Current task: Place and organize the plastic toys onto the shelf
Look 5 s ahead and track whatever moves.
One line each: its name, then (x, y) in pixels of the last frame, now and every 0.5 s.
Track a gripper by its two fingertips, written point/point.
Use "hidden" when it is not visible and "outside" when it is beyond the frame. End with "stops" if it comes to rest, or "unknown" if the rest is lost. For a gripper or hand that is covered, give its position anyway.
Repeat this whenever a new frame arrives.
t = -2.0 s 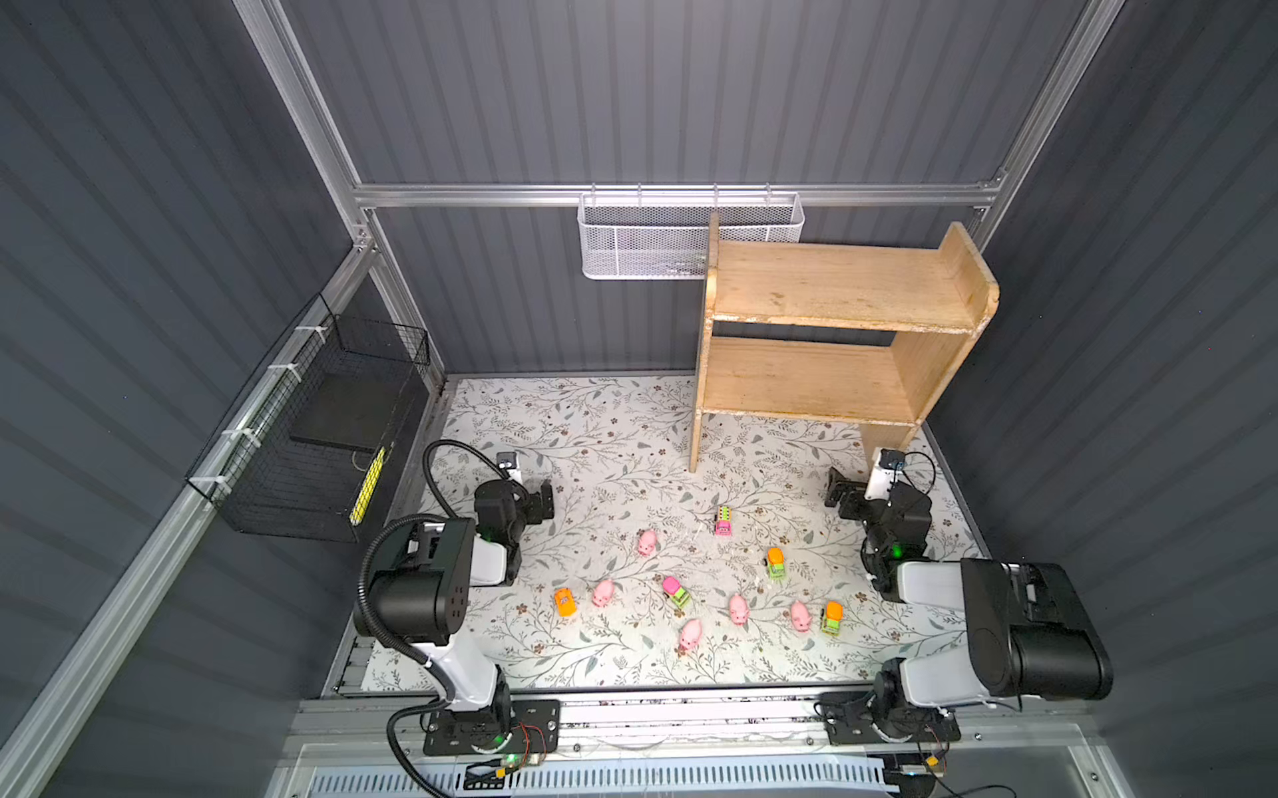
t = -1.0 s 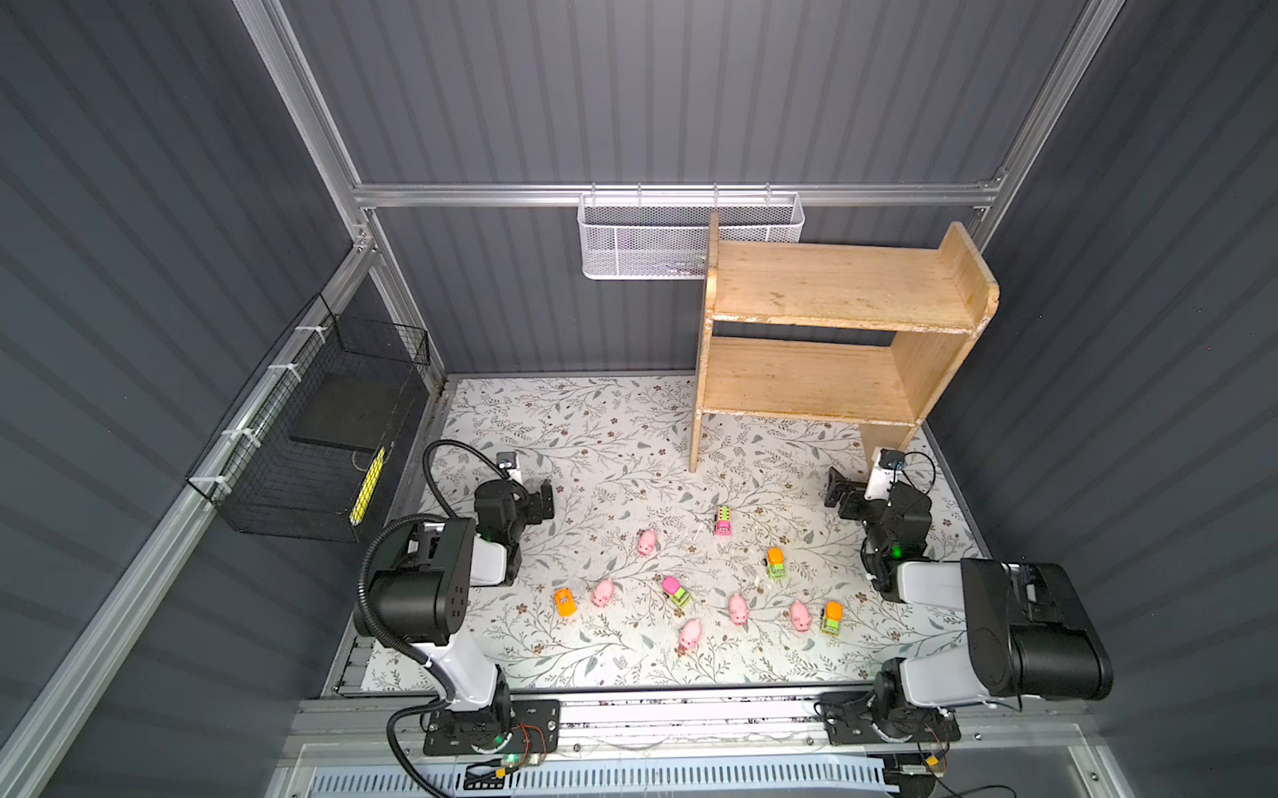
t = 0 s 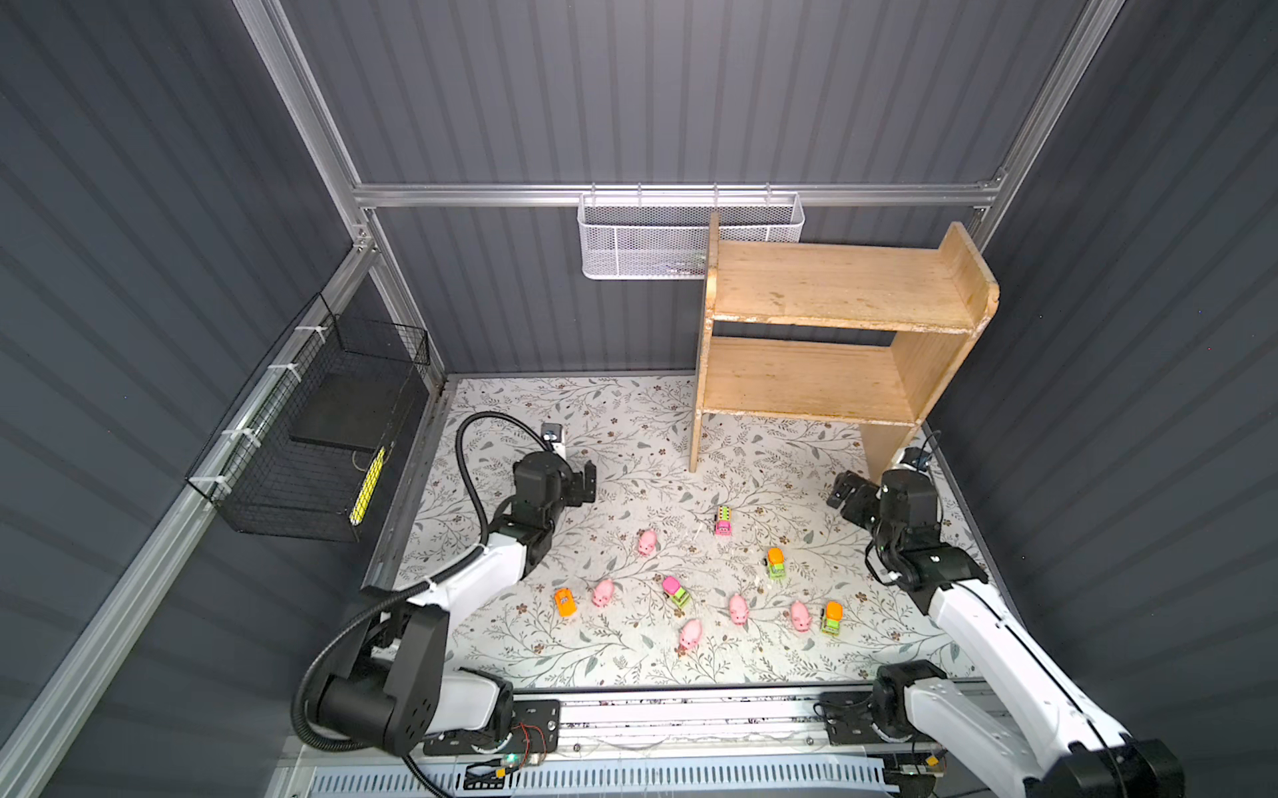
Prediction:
robot's left gripper: (538, 460)/(588, 463) (621, 494)/(672, 513) (643, 510)/(694, 535) (648, 516)/(695, 545) (648, 516)/(694, 546) (645, 516)/(692, 546) (640, 516)/(688, 545) (640, 516)/(686, 546) (633, 511)/(680, 539) (624, 507)/(672, 533) (620, 509)/(669, 535)
robot's right gripper: (840, 478)/(887, 503) (843, 532)/(880, 555) (834, 582)/(863, 600) (827, 606)/(857, 624) (824, 610)/(851, 625) (825, 606)/(849, 620) (819, 607)/(838, 617) (820, 585)/(834, 591) (804, 537)/(817, 540) (780, 514)/(799, 518) (773, 522)/(804, 530)

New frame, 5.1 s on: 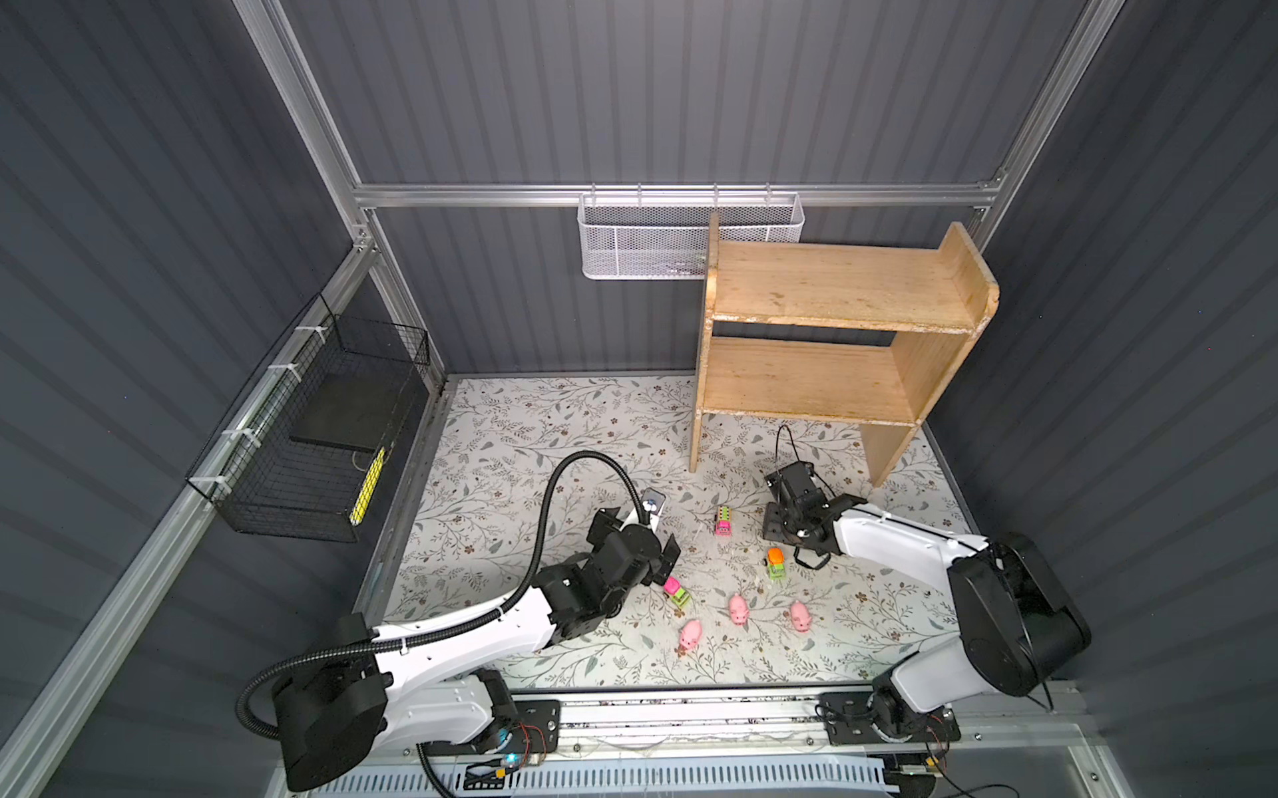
orange and green toy truck: hidden hidden hidden hidden hidden hidden (842, 457) (885, 387) (931, 317) hidden hidden
robot's left gripper: (620, 510)/(669, 536) (616, 514)/(667, 539) (615, 518)/(666, 542) (616, 518)/(666, 542) (617, 518)/(667, 542) (625, 513)/(675, 539) (662, 493)/(712, 524) (711, 460)/(761, 499) (729, 447)/(778, 491) stops
robot's right gripper: (770, 524)/(802, 531) (776, 523)/(805, 531) (775, 521)/(801, 529) (777, 518)/(797, 523) (783, 521)/(798, 525) (784, 507)/(800, 510) (835, 468)/(854, 471) (870, 404)/(892, 405) (907, 318)/(930, 320) (923, 297)/(943, 301) (927, 292)/(947, 295)

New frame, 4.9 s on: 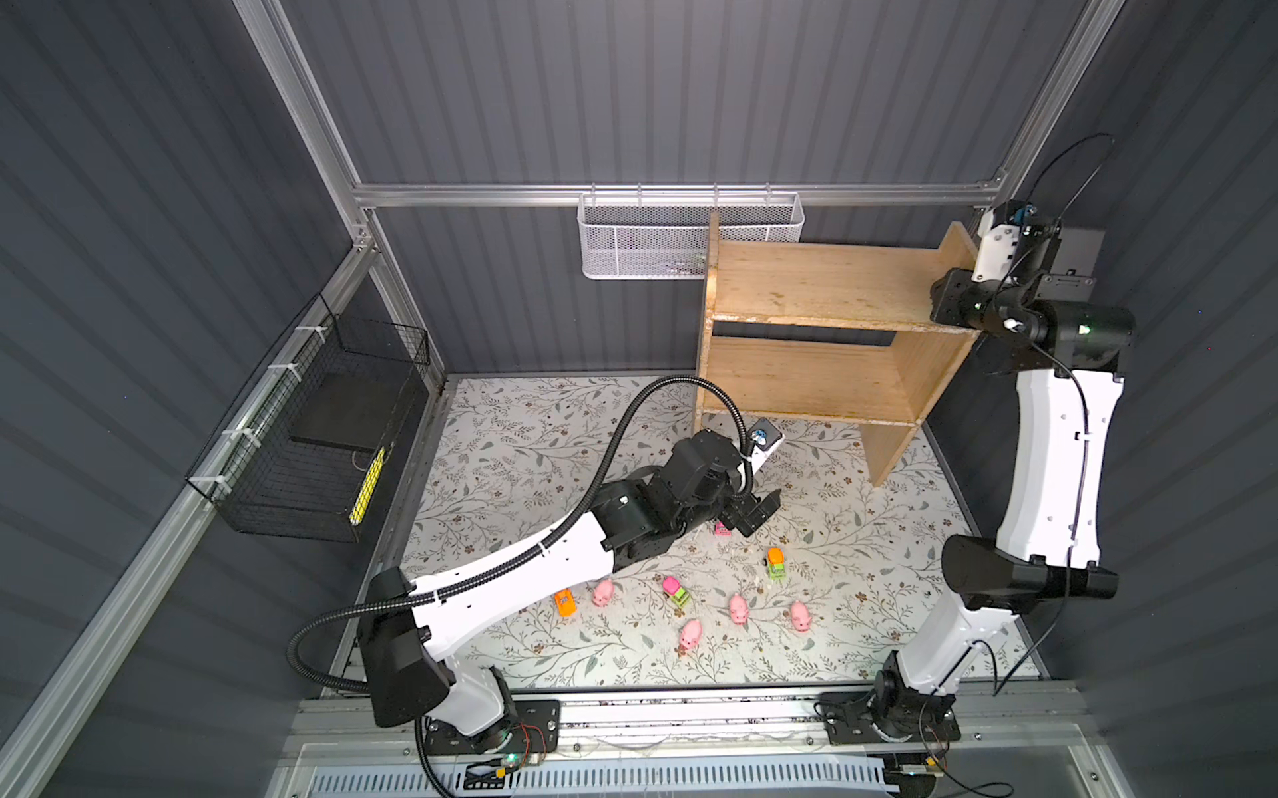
robot's left gripper: (733, 444)/(778, 492) (727, 438)/(772, 485) (721, 431)/(766, 476) (720, 426)/(765, 470) (720, 426)/(765, 470) (718, 425)/(764, 468) (712, 427)/(758, 471) (690, 440)/(738, 482) (644, 497)/(694, 530) (616, 546)/(666, 568) (617, 557)/(667, 575)
robot's right gripper: (930, 290)/(950, 293) (921, 294)/(941, 297) (922, 292)/(941, 294) (916, 290)/(947, 295) (911, 289)/(952, 295) (918, 286)/(964, 294) (920, 281)/(969, 289) (869, 351)/(920, 352) (831, 461)/(877, 459) (771, 543)/(811, 535) (754, 582)/(792, 578)

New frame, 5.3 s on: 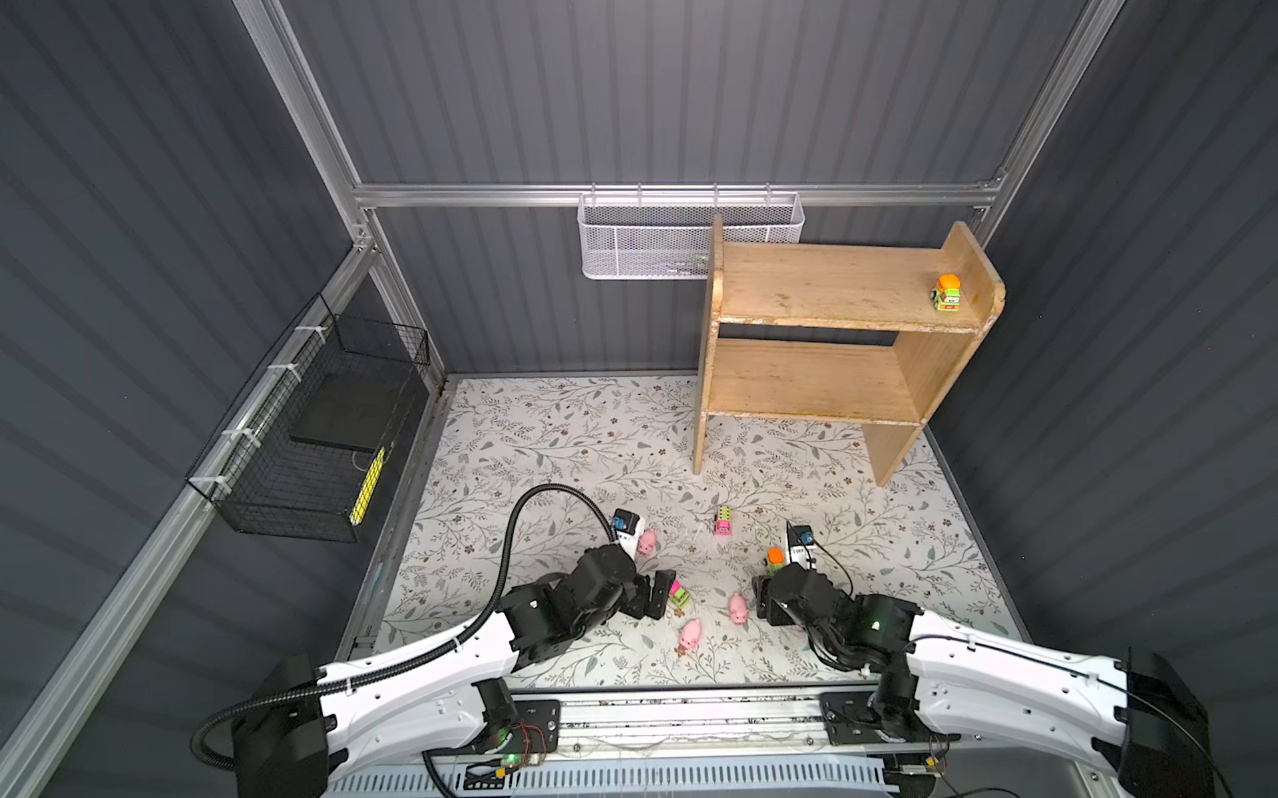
orange and green toy truck: (775, 563) hidden hidden hidden hidden (775, 563) (776, 537) (798, 495) (831, 440) (893, 347) (920, 286)
robot's left gripper: (625, 557)/(674, 575) (630, 558)/(678, 579) (642, 549)/(690, 572) (645, 546)/(692, 571) (645, 546)/(693, 571) (645, 546)/(693, 570) (646, 545)/(693, 570) (652, 526)/(700, 553) (657, 516)/(705, 546) (669, 507)/(716, 541) (694, 468)/(743, 507)
robot's right gripper: (755, 580)/(792, 579) (759, 570)/(795, 573) (755, 568)/(789, 571) (757, 562)/(787, 565) (760, 556)/(783, 557) (765, 556)/(780, 557) (765, 536)/(780, 537) (779, 500)/(795, 499) (815, 441)/(835, 439) (884, 343)/(907, 343) (895, 282)/(916, 283)

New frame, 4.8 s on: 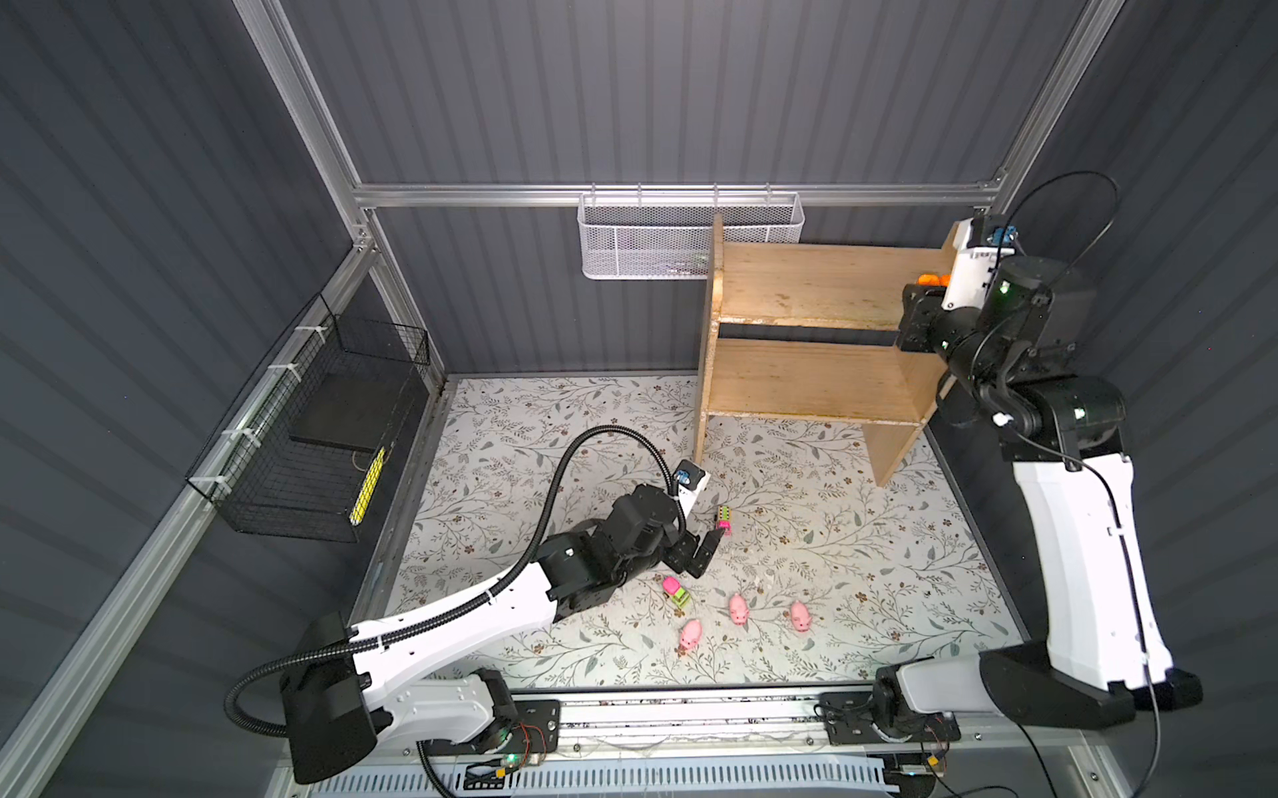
robot's left gripper: (675, 495)/(723, 531) (749, 385)/(804, 432) (783, 362)/(835, 414) (788, 345)/(838, 396) (783, 348)/(832, 396) (772, 358)/(820, 404) (771, 354)/(819, 400) (754, 354)/(805, 401) (696, 401)/(749, 444) (625, 500)/(676, 526) (604, 556)/(652, 575)
robot's right gripper: (903, 290)/(926, 292) (886, 285)/(906, 286) (894, 284)/(913, 287) (898, 287)/(916, 289) (893, 288)/(913, 291) (889, 284)/(916, 288) (888, 275)/(925, 282) (895, 285)/(940, 292) (862, 365)/(909, 366) (821, 462)/(862, 460) (774, 531)/(810, 527)

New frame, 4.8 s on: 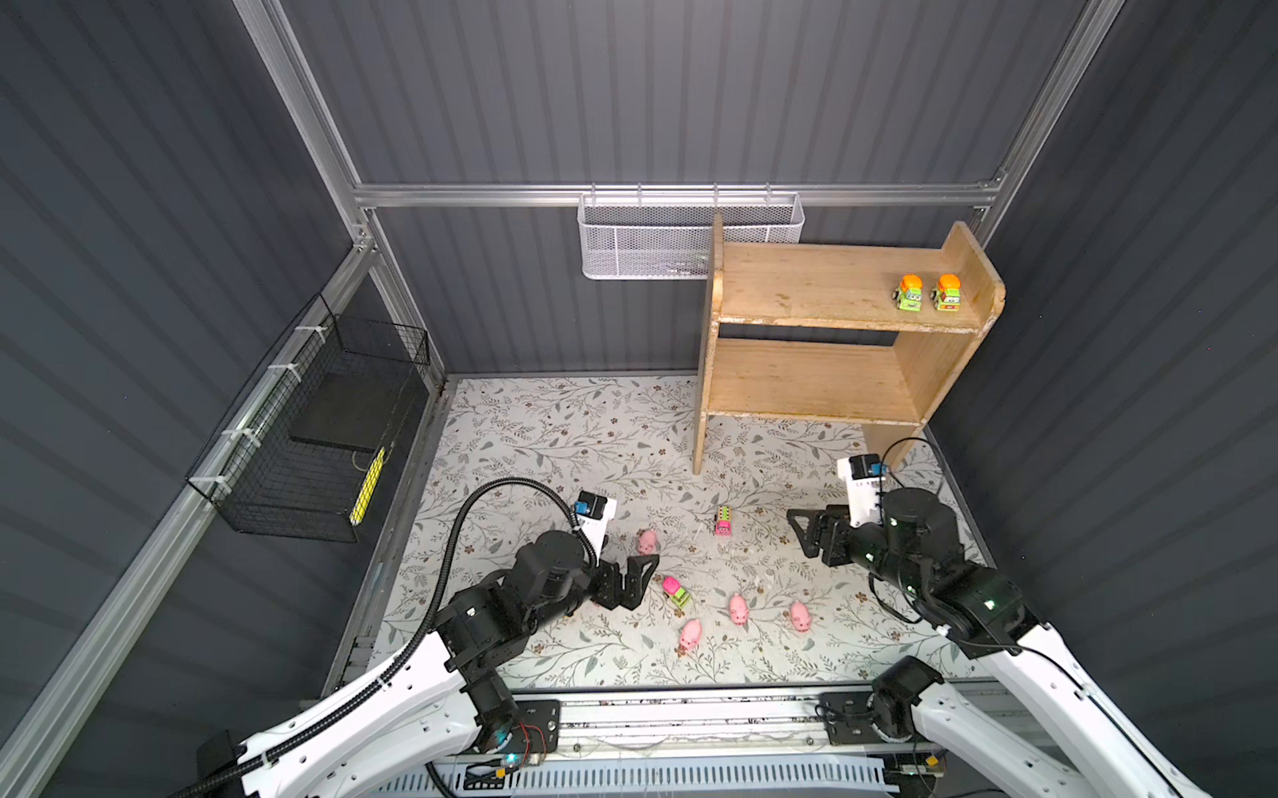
pink and green toy truck: (723, 521) (723, 521) (723, 521) (723, 521) (723, 521) hidden hidden hidden hidden (791, 489) (839, 478)
robot's left gripper: (609, 540)/(657, 560) (604, 566)/(651, 584) (610, 562)/(656, 583) (608, 559)/(655, 582) (610, 558)/(657, 581) (611, 557)/(657, 581) (611, 557)/(657, 581) (611, 558)/(657, 581) (619, 538)/(667, 562) (649, 506)/(697, 534) (726, 483)/(773, 524)
robot's right gripper: (788, 515)/(824, 511) (758, 537)/(794, 534) (741, 536)/(777, 533) (725, 538)/(761, 534) (706, 530)/(741, 527) (703, 518)/(734, 516) (708, 512)/(727, 512) (712, 507)/(727, 507) (722, 498)/(737, 497) (762, 485)/(779, 484) (822, 465)/(841, 464)

